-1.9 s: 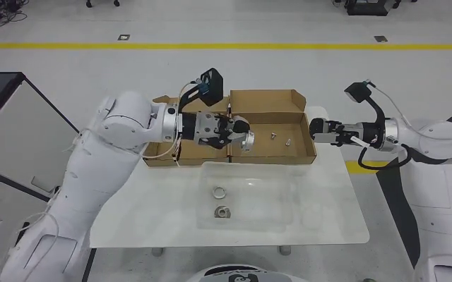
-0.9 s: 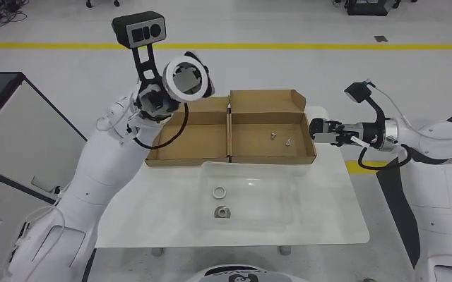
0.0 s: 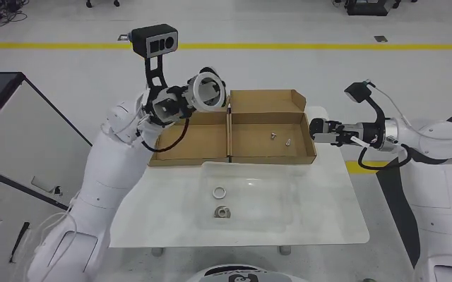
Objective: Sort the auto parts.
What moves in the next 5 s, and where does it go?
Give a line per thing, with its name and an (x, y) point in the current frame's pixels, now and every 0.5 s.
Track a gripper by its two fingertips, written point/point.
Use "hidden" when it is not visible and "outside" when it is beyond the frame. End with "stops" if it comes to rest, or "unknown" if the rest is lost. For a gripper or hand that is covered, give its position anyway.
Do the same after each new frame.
silver metal ring: (208, 92) (210, 95) (212, 98) (178, 89) (161, 84) (211, 78) (227, 83) (221, 88) (220, 104) (210, 117) (206, 126)
robot's left gripper: (223, 86)/(222, 87) (208, 90)/(207, 90) (214, 90)/(213, 90) (199, 83)/(198, 84) (182, 79)/(181, 79) (227, 69)/(227, 69) (227, 80)/(228, 80) (217, 85)/(218, 85) (214, 102)/(214, 102) (206, 117)/(206, 117) (204, 127)/(204, 127)

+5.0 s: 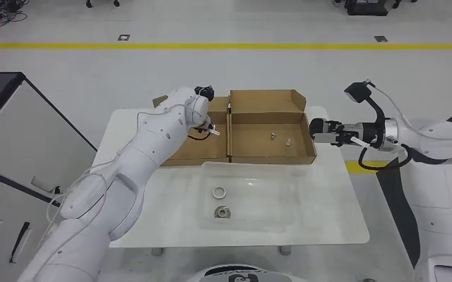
silver metal ring: (206, 126) (206, 132) (206, 136) (207, 139) (208, 142) (208, 142) (208, 142) (208, 142) (208, 142) hidden hidden
robot's left gripper: (204, 127)/(204, 127) (205, 134)/(205, 134) (206, 137)/(206, 137) (206, 138)/(207, 138) (206, 140)/(207, 140) (193, 126)/(224, 134) (197, 113)/(229, 125) (200, 135)/(228, 163) (202, 140)/(228, 170) (223, 157)/(238, 197) (227, 173)/(232, 218)

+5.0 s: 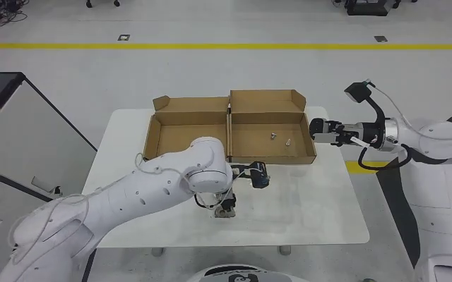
robot's left gripper: (227, 173)/(232, 218) (222, 182)/(224, 212) (217, 179)/(219, 204) (217, 179)/(220, 198) (217, 179)/(220, 197) (223, 183)/(225, 202) (222, 182)/(224, 200) (227, 185)/(229, 204) stops

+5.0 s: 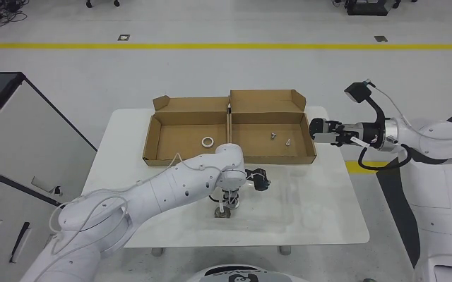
silver metal ring: (232, 202) (238, 198) (244, 196) (267, 178) (267, 163) (251, 139) (240, 161) (227, 163) (158, 129) (131, 106) (156, 115)
robot's left gripper: (229, 188)/(231, 204) (234, 193)/(234, 193) (246, 188)/(246, 188) (266, 172)/(266, 173) (268, 156)/(268, 157) (253, 130)/(253, 130) (252, 155)/(252, 155) (252, 155)/(252, 156) (188, 117)/(187, 117) (143, 89)/(142, 90) (194, 104)/(194, 105)

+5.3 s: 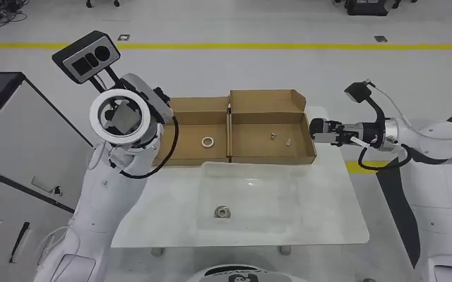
silver metal ring: (119, 116) (192, 133) (157, 114) (148, 105) (165, 104) (185, 104) (206, 104) (202, 110) (194, 118) (194, 127) (193, 136)
robot's left gripper: (145, 100)/(144, 101) (221, 123)/(220, 124) (166, 93)/(165, 94) (166, 94)/(165, 94) (219, 75)/(219, 75) (222, 80)/(222, 80) (207, 94)/(207, 94) (201, 102)/(202, 103) (189, 118)/(189, 118) (190, 131)/(191, 131) (188, 139)/(189, 139)

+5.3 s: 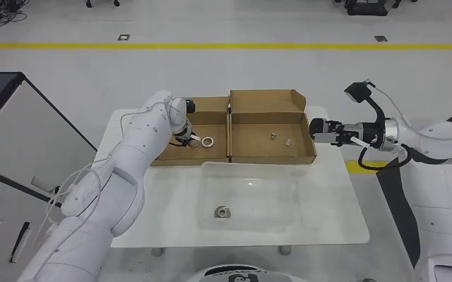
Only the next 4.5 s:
robot's left gripper: (188, 142)/(188, 142) (191, 146)/(191, 146) (177, 136)/(203, 141) (182, 121)/(212, 133) (193, 123)/(218, 140) (201, 124)/(224, 144) (223, 143)/(240, 175) (227, 170)/(232, 211) (222, 180)/(224, 220) (221, 185)/(223, 225)

